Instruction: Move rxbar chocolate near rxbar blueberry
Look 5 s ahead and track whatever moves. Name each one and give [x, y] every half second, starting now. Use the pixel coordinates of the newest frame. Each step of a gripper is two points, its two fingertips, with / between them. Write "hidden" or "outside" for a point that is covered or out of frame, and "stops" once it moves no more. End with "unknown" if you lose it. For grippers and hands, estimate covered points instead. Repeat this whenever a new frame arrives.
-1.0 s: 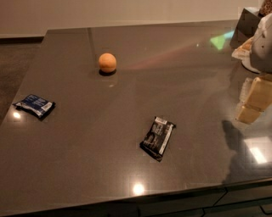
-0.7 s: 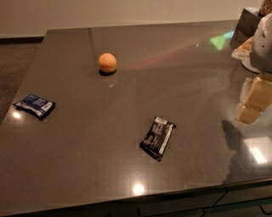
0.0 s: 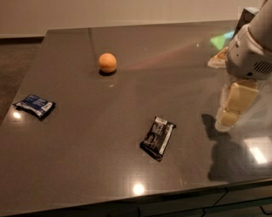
black chocolate rxbar: [158, 138] [158, 138] [158, 138] [158, 138] [158, 138] [158, 138] [157, 137] [154, 134] [149, 131] [125, 132] [92, 132]
robot gripper: [220, 129]/[209, 64] [207, 140]/[188, 78] [193, 151]/[168, 90] [181, 158]/[152, 99] [172, 156]/[146, 109] [164, 152]/[145, 119] [160, 148]/[147, 123] [157, 144]/[145, 123] [152, 142]/[142, 122] [126, 142]/[118, 122] [91, 142]/[86, 122]

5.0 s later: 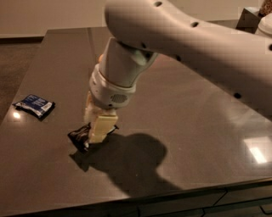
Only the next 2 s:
black chocolate rxbar: [92, 132] [76, 128] [67, 122] [61, 117] [55, 111]
robot gripper: [91, 142]/[86, 122] [75, 137]/[71, 118] [65, 131]/[63, 113] [59, 125]/[57, 107] [54, 118]/[51, 102]

